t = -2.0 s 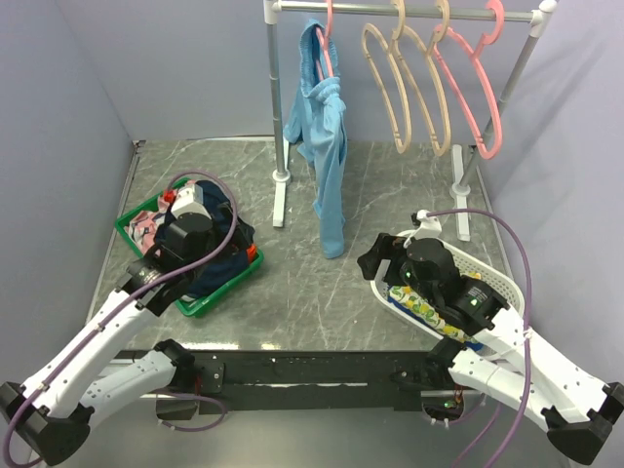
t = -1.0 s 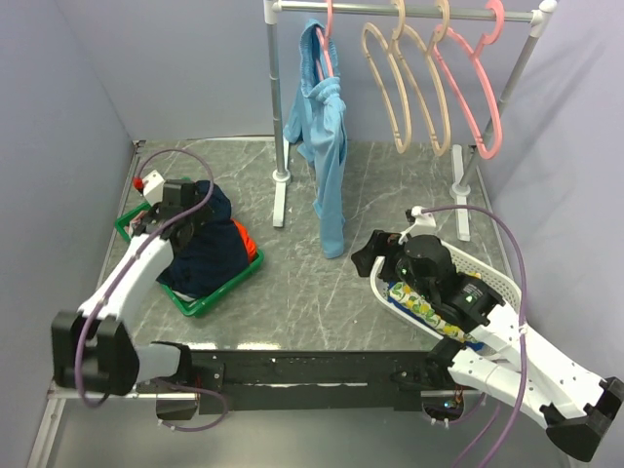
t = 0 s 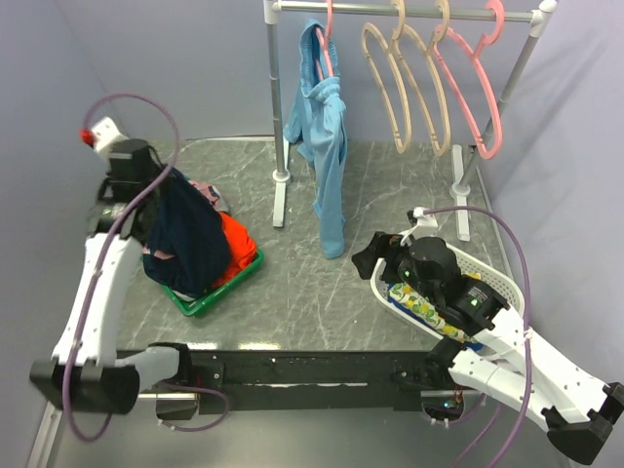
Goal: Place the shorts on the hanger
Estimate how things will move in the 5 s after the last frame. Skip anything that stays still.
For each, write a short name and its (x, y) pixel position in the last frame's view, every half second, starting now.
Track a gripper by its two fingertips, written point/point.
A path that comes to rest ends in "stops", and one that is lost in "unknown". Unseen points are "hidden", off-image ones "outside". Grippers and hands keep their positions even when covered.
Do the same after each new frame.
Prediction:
navy blue shorts: (185, 236) (166, 193) (248, 203) (294, 296) (295, 311) (292, 310) (288, 310) (287, 308) (286, 257) (305, 214) (306, 280)
robot's left gripper: (155, 170)/(155, 170) (143, 103)/(143, 103) (243, 118)/(243, 118) (285, 305)/(286, 305) (270, 297)/(280, 297) (247, 318)/(257, 310) (252, 348)/(266, 338) (269, 349)/(273, 346) (240, 218)/(240, 218) (252, 135)/(252, 135) (265, 239)/(265, 239)
robot's right gripper: (353, 255)/(384, 256) (351, 238)/(383, 239) (355, 224)/(387, 226) (354, 247)/(386, 249) (333, 285)/(352, 282) (304, 271)/(325, 263) (297, 278)/(315, 267) (308, 274)/(308, 274) (347, 220)/(347, 220) (382, 195)/(382, 195) (327, 282)/(346, 276)

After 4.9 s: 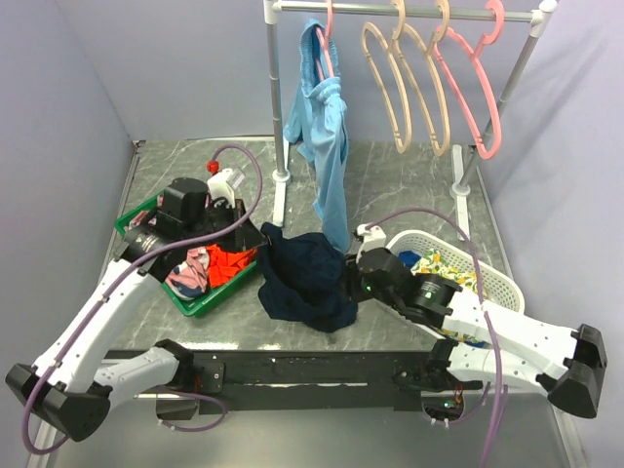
beige hanger: (389, 78) (389, 78) (389, 78) (389, 78) (389, 78) (389, 78) (389, 78) (390, 77) (392, 73) (402, 91) (409, 182)
robot's left gripper: (266, 238)/(266, 238) (264, 242)/(264, 242) (259, 256)/(260, 256) (244, 252)/(265, 247) (253, 201)/(275, 197) (249, 201)/(273, 198) (249, 204)/(273, 202) (248, 205)/(273, 205) (248, 205)/(272, 205) (248, 218)/(272, 217) (262, 286)/(281, 284)
robot's right gripper: (333, 283)/(348, 279) (284, 280)/(303, 265) (331, 245)/(331, 245) (346, 245)/(346, 245) (338, 245)/(365, 243) (393, 107)/(422, 113) (385, 104)/(411, 106) (390, 107)/(401, 107) (397, 100)/(399, 100) (411, 121)/(413, 121) (414, 227)/(416, 227)

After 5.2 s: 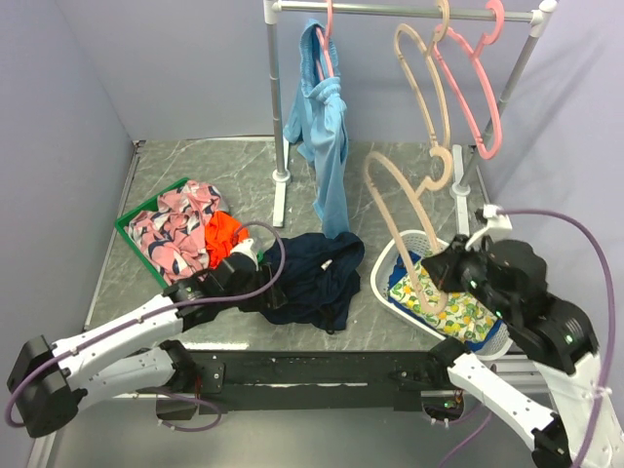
navy blue shorts: (308, 281) (308, 280) (304, 279) (296, 276) (280, 274) (268, 273) stops
beige hanger: (410, 223) (384, 285) (365, 300) (336, 291) (297, 280) (275, 278) (271, 278) (269, 276) (264, 278) stops
robot's left gripper: (267, 299)/(285, 297) (274, 284)/(275, 284) (272, 262)/(272, 262) (266, 248)/(266, 248) (256, 245)/(256, 245) (249, 246)/(265, 252) (258, 234)/(283, 244) (277, 230)/(282, 232) (267, 231)/(272, 232) stops
robot's right gripper: (421, 258)/(423, 258) (412, 314)/(413, 314) (400, 323)/(401, 322) (365, 316)/(366, 316) (323, 301)/(324, 300) (298, 299)/(299, 298) (295, 299)/(296, 298) (293, 300)/(294, 299) (303, 286)/(321, 278) (308, 305)/(322, 302) (305, 299)/(322, 298)

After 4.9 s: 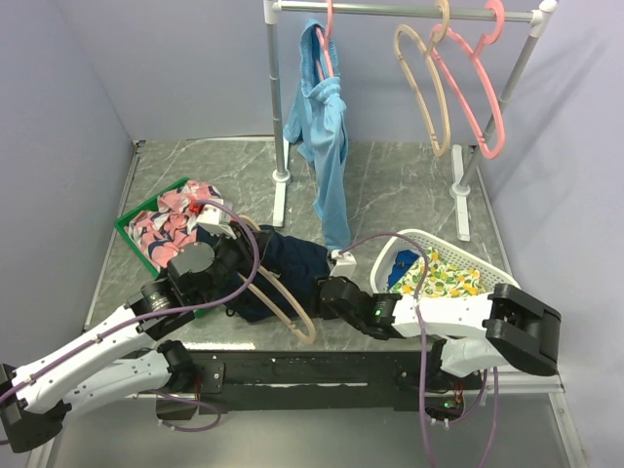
navy blue shorts: (265, 272) (264, 271) (266, 271) (269, 270) (272, 271) (270, 273) (268, 272) (268, 266) (270, 247) (279, 258) (281, 266)
beige hanger: (261, 277) (259, 266) (264, 258) (266, 253) (263, 251) (259, 253) (258, 251) (257, 243) (256, 201) (273, 208) (276, 221)
robot's left gripper: (263, 229)/(269, 229) (254, 215)/(260, 214) (251, 204)/(256, 202) (242, 201)/(248, 199) (238, 197)/(243, 195) (240, 198)/(246, 196) (253, 211)/(259, 210) (257, 197)/(264, 196) (266, 140)/(274, 140) (293, 154)/(301, 156) (300, 176)/(307, 179)
robot's right gripper: (305, 301)/(322, 299) (319, 290)/(319, 290) (333, 290)/(333, 290) (350, 281)/(350, 281) (345, 271)/(345, 271) (339, 270)/(339, 270) (339, 259)/(339, 259) (308, 216)/(308, 216) (333, 201)/(342, 201) (370, 234)/(392, 217) (322, 270)/(350, 245)

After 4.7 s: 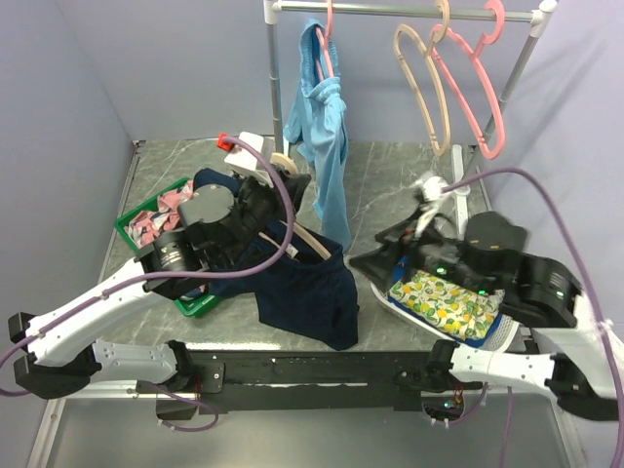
navy blue shorts: (282, 265) (280, 267) (284, 269) (296, 275) (320, 287) (347, 299) (349, 298) (351, 282) (364, 243) (378, 181) (376, 141)
beige hanger: (278, 220) (274, 222) (277, 224) (300, 231) (343, 242) (386, 254) (389, 252) (394, 229) (398, 174) (399, 97) (397, 59)
light blue shorts: (322, 135) (322, 135) (322, 135) (322, 135) (322, 135) (322, 135) (321, 134) (313, 131) stops
robot's left gripper: (302, 172)/(309, 174) (295, 176)/(302, 178) (300, 181)/(307, 183) (287, 176)/(325, 189) (265, 162)/(302, 170) (343, 174)/(371, 186) (361, 162)/(389, 164) (313, 153)/(345, 146) (294, 148)/(327, 139) (296, 149)/(328, 141) (301, 150)/(333, 144)
robot's right gripper: (345, 256)/(369, 234) (315, 283)/(341, 257) (322, 271)/(325, 269) (336, 274)/(341, 270) (385, 286)/(390, 283) (413, 300)/(417, 298) (410, 303)/(415, 301) (399, 270)/(405, 269) (415, 209)/(422, 210) (404, 146)/(411, 146) (395, 105)/(402, 105)

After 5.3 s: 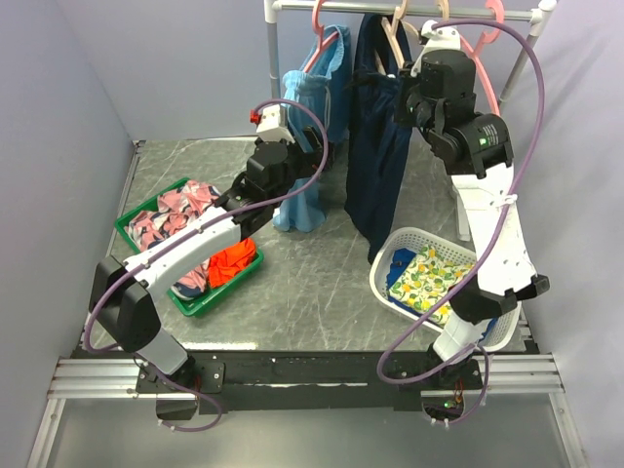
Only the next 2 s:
navy blue shorts: (376, 137) (368, 146) (365, 150) stops
beige hanger: (394, 58) (381, 66) (377, 70) stops
robot's left gripper: (301, 150)/(333, 143) (301, 150)/(333, 144) (313, 155)/(343, 153) (310, 162)/(338, 165) (265, 232)/(295, 233)
robot's right gripper: (396, 98)/(403, 99) (380, 107)/(387, 107) (370, 102)/(397, 105) (394, 131)/(433, 138) (382, 240)/(411, 244)

